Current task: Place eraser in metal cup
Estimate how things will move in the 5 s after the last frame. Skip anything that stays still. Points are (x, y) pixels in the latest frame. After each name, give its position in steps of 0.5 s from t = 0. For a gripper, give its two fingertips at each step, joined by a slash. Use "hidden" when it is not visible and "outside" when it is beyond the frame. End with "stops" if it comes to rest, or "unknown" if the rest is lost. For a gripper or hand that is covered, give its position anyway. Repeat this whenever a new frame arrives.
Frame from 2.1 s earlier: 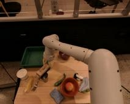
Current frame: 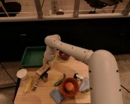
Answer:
whiteboard eraser: (43, 70) (43, 70) (43, 70) (43, 70) (43, 70) (43, 70) (42, 70) (41, 72) (41, 74) stops
robot's right gripper: (48, 68)/(46, 67) (48, 68)/(46, 67) (48, 68)/(46, 68) (48, 68)/(46, 68) (48, 69)/(46, 68) (48, 69)/(46, 68) (47, 69)/(46, 68) (46, 70)/(44, 69) (47, 72)/(43, 71) (51, 74)/(40, 68) (52, 73)/(40, 67)

